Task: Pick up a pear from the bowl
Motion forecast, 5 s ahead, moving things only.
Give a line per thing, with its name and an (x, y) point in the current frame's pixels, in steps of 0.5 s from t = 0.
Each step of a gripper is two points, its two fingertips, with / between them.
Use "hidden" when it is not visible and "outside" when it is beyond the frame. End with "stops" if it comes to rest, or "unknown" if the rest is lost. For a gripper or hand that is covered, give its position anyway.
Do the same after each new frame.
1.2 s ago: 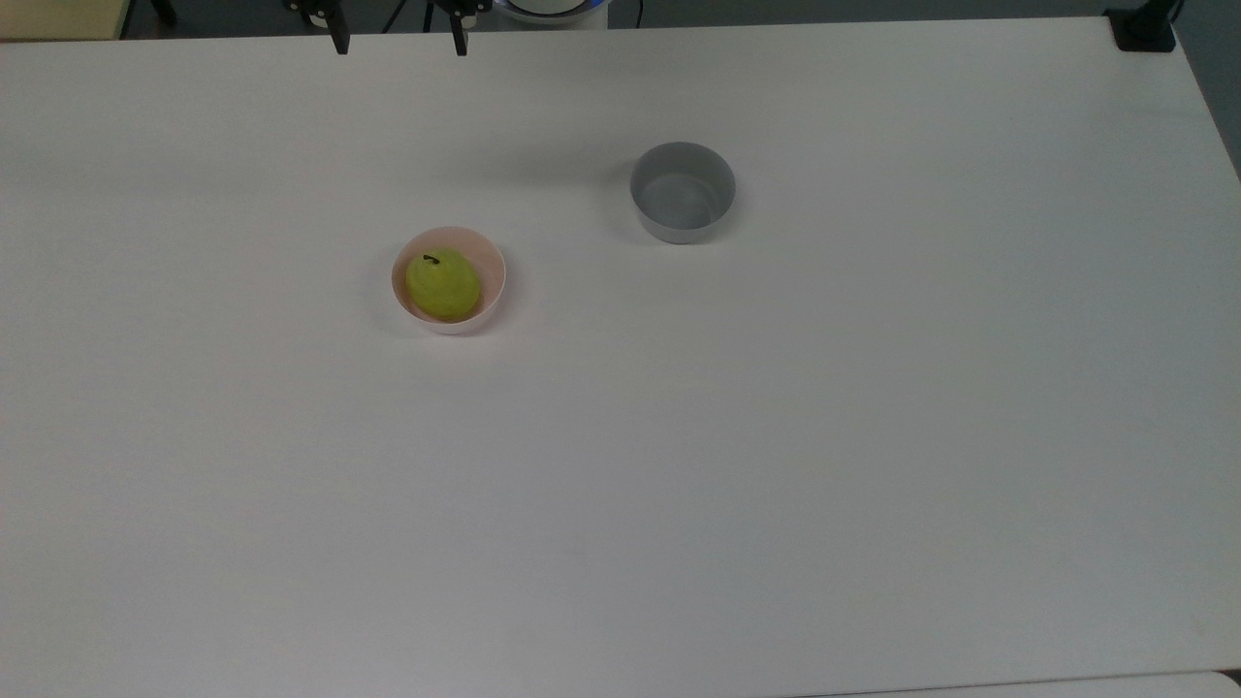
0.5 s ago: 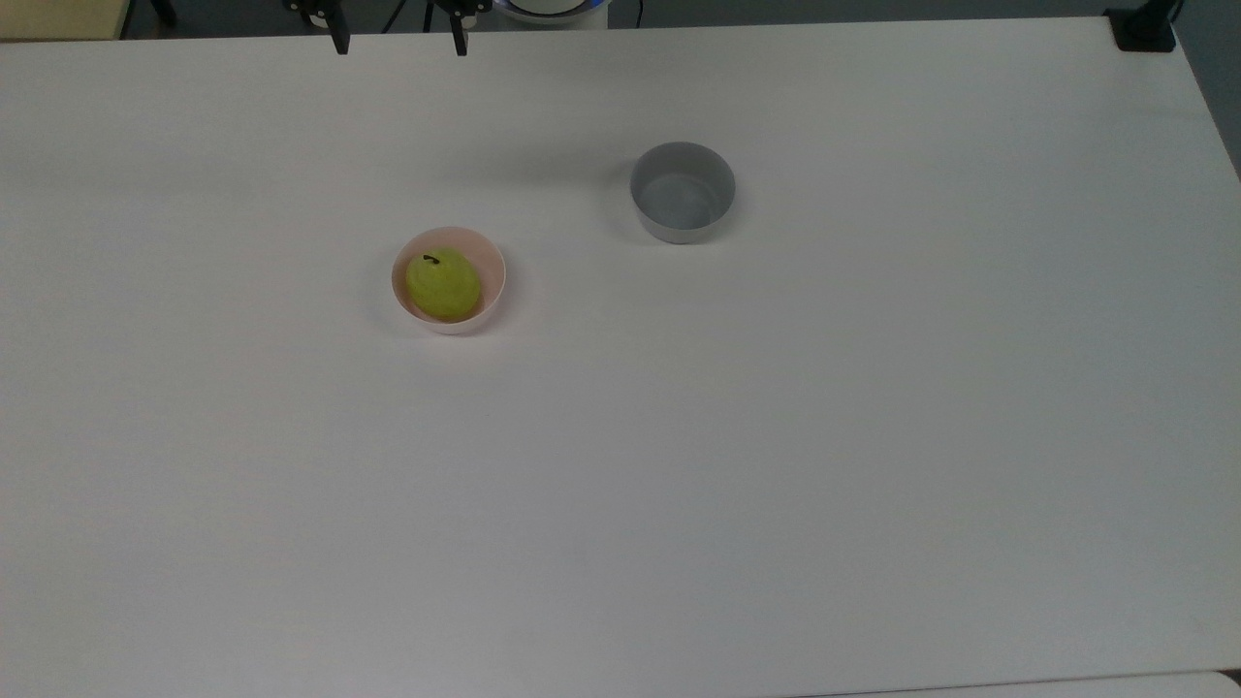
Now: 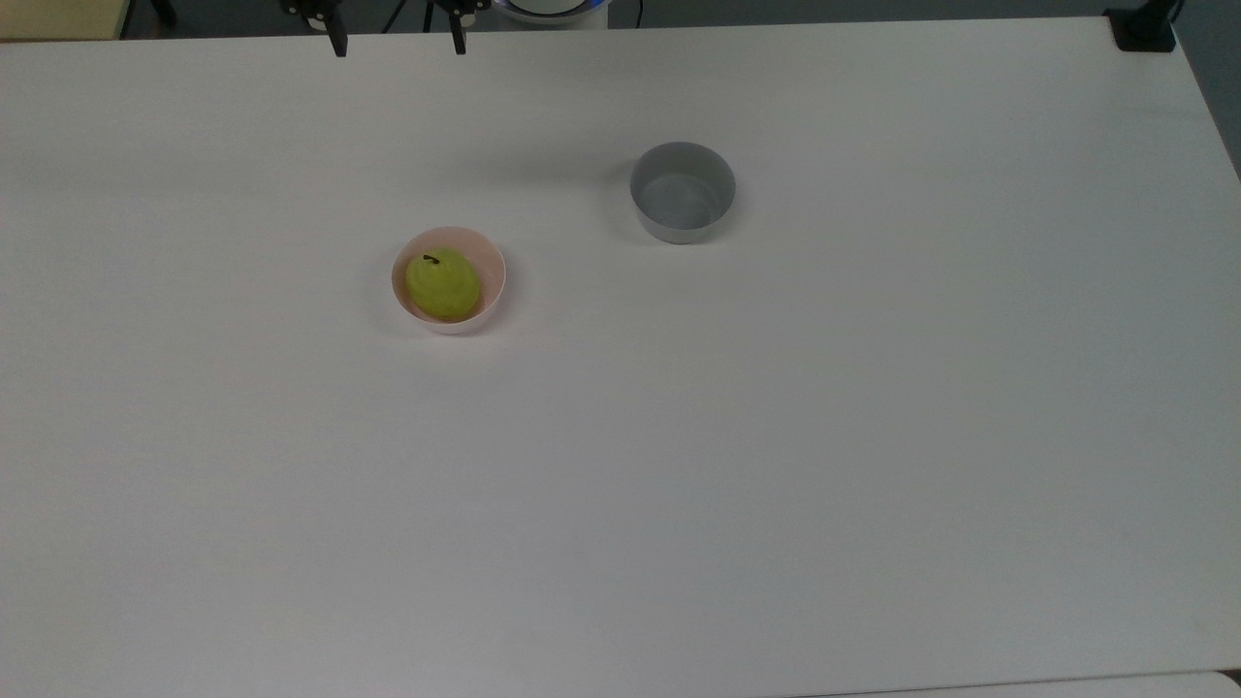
green pear: (444, 285) (444, 285) (444, 285) (444, 285) (445, 285) (454, 285) (450, 277) (421, 240) (312, 181) (210, 183) (193, 255)
gripper: (346, 49)/(454, 45) (334, 82)/(438, 62) (354, 184)/(450, 164) (384, 245)/(474, 229) (410, 278)/(495, 265) (424, 294)/(482, 284) (422, 293)/(479, 284) (396, 245)/(458, 237) (274, 183)/(344, 177) (156, 178)/(223, 165) (157, 269)/(218, 259)

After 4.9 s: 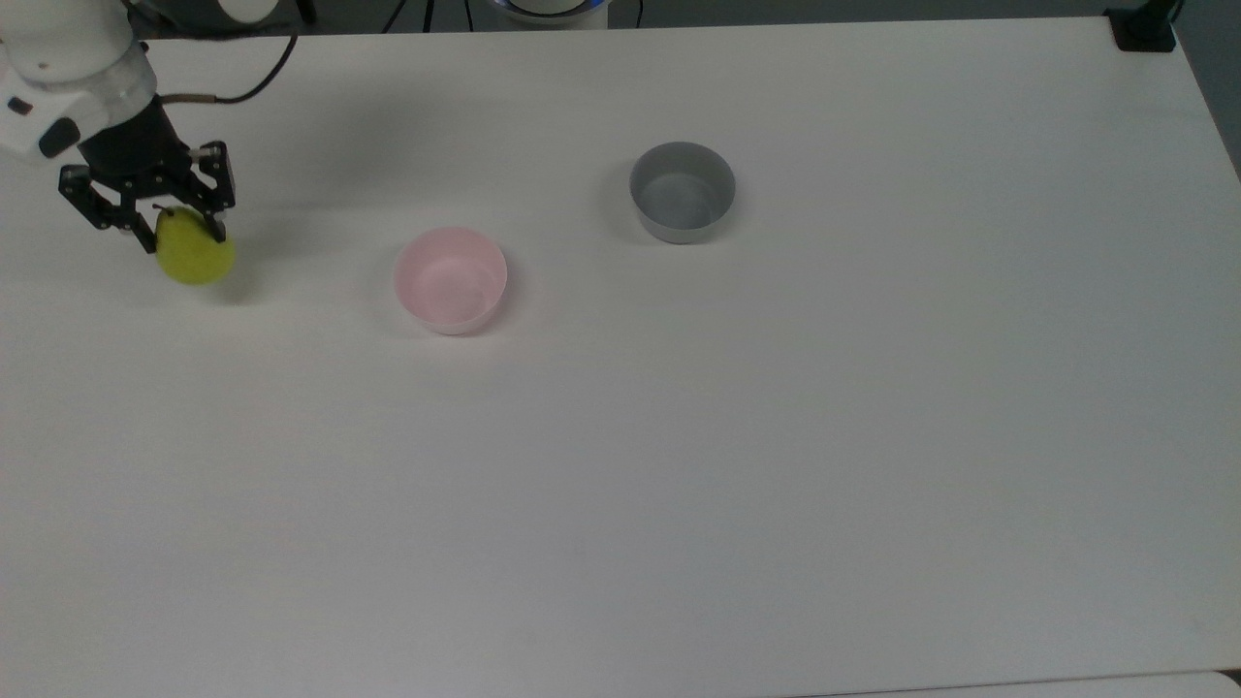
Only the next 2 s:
green pear: (194, 246) (199, 277) (207, 288) stops
gripper: (157, 257)/(219, 246) (170, 293)/(229, 284) (160, 295)/(235, 284) (128, 223)/(223, 211) (218, 43)/(320, 38)

